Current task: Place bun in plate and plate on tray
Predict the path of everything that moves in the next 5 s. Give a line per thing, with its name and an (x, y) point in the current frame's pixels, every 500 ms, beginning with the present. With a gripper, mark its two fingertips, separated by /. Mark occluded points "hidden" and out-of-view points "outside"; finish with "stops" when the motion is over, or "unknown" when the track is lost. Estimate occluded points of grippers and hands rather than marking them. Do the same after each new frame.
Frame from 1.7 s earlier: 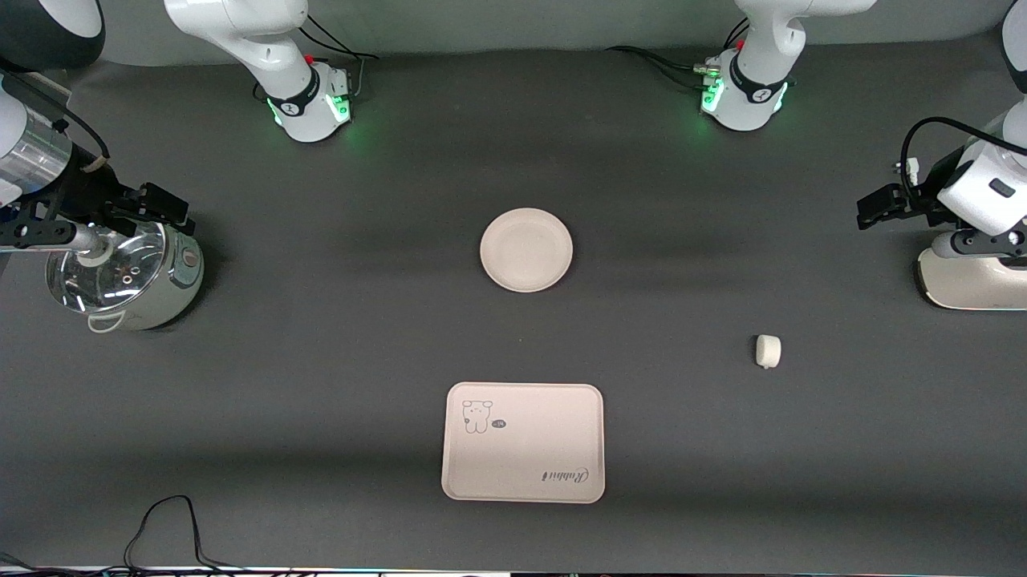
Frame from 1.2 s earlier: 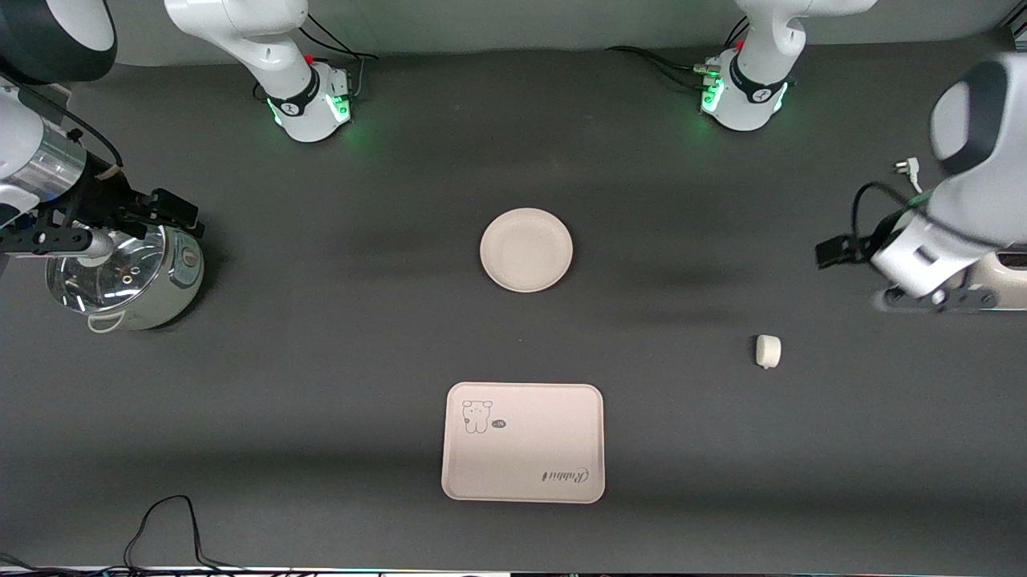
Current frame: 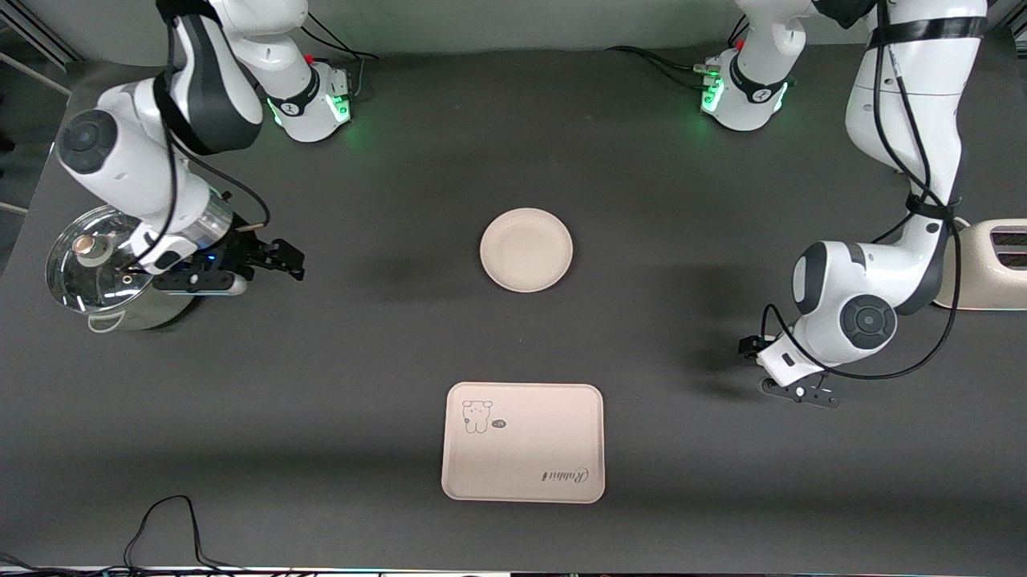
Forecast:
robot's left gripper: (749, 354)/(794, 363) (748, 349)/(787, 357) (760, 353)/(772, 355) (771, 344)/(787, 347) (748, 265)/(768, 266) (609, 201)/(629, 199) (539, 221)/(555, 218) (526, 242)/(540, 239) (526, 255)/(546, 250) (524, 271)/(565, 260) (622, 293)/(674, 282)
robot's right gripper: (251, 276)/(298, 276) (282, 275)/(327, 277) (336, 276)/(379, 277) (369, 287)/(402, 288) (391, 294)/(392, 294) (396, 288)/(408, 290) (400, 287)/(437, 290) (408, 281)/(447, 283) (416, 279)/(454, 280) (437, 267)/(475, 265) (457, 243)/(494, 240)

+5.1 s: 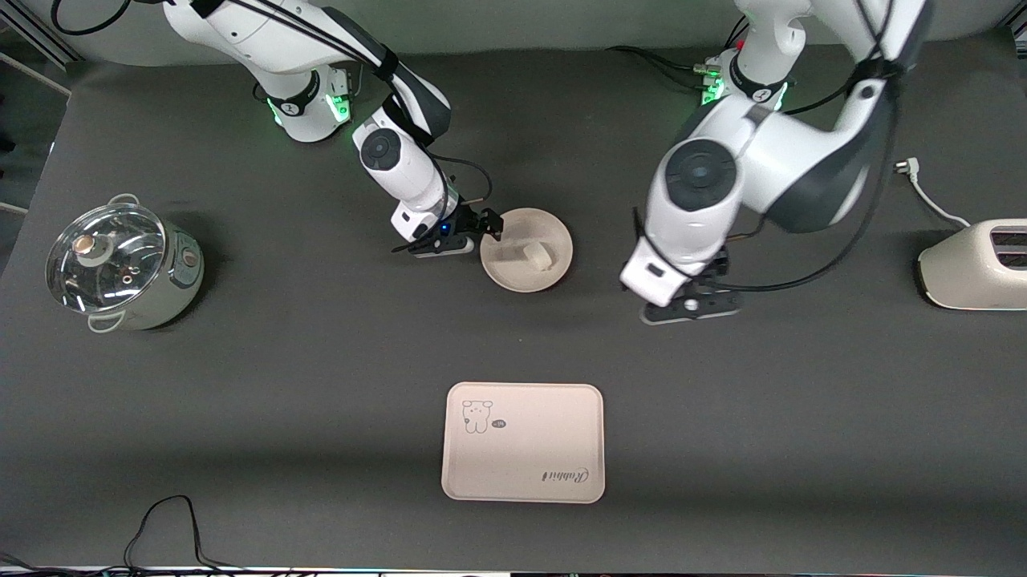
small white bun: (538, 255) (538, 255) (538, 255) (542, 260) (551, 282) (552, 348) (537, 432) (530, 452) (526, 457) stops
round beige plate: (526, 250) (526, 250) (526, 250) (533, 253) (541, 274) (540, 336) (525, 421) (518, 441) (514, 448) stops
robot's left gripper: (642, 289)/(697, 280) (771, 276)/(833, 274) (842, 263)/(904, 263) (833, 262)/(896, 265) (833, 256)/(897, 258) (840, 255)/(905, 257) (847, 249)/(912, 249) (880, 218)/(948, 215) stops
robot's right gripper: (461, 243)/(497, 239) (470, 245)/(504, 241) (472, 254)/(501, 250) (488, 256)/(492, 256) (496, 273)/(498, 273) (490, 325)/(492, 326) (470, 421)/(472, 421) (460, 435)/(462, 436) (453, 444)/(469, 446) (375, 417)/(425, 416) (211, 346)/(271, 350)

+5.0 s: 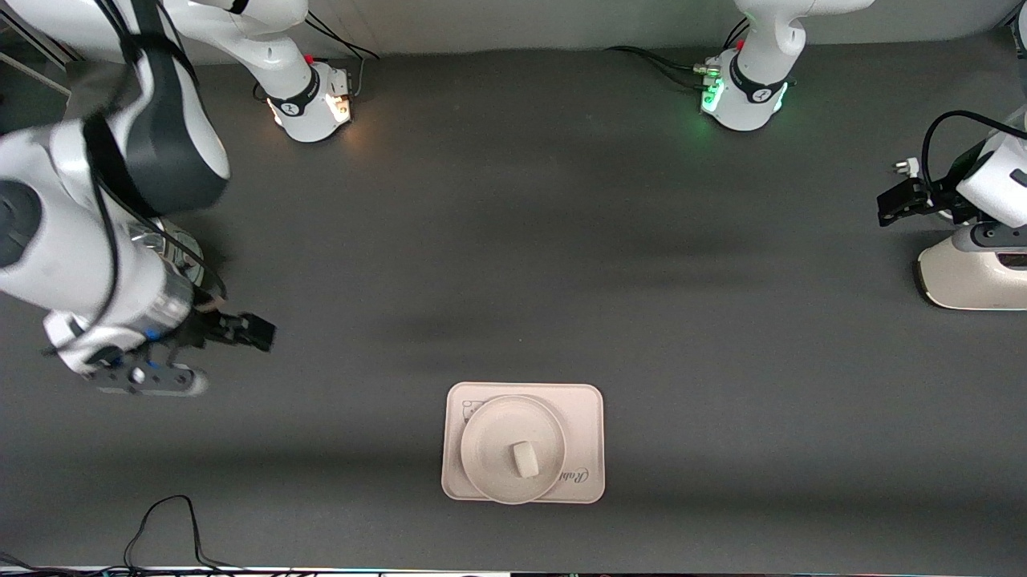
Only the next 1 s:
robot's right gripper: (205, 341)/(265, 344) (130, 262)/(191, 266) (98, 256)/(156, 259)

